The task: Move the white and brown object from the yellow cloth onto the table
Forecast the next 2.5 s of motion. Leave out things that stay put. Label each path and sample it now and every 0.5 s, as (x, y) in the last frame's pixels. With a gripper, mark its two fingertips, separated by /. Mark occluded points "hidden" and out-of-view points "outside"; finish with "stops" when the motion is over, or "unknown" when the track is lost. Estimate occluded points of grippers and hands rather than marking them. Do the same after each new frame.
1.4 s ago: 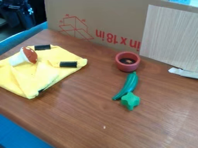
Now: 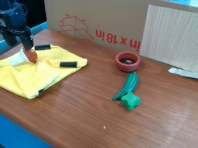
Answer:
white and brown toy mushroom: (24, 57) (25, 57) (25, 53) (39, 51) (69, 64) (91, 73)
black robot gripper: (28, 49)/(12, 45) (29, 53)/(16, 51) (29, 51)/(20, 50) (41, 49)/(34, 48) (72, 63)/(65, 60) (96, 72)/(89, 70)

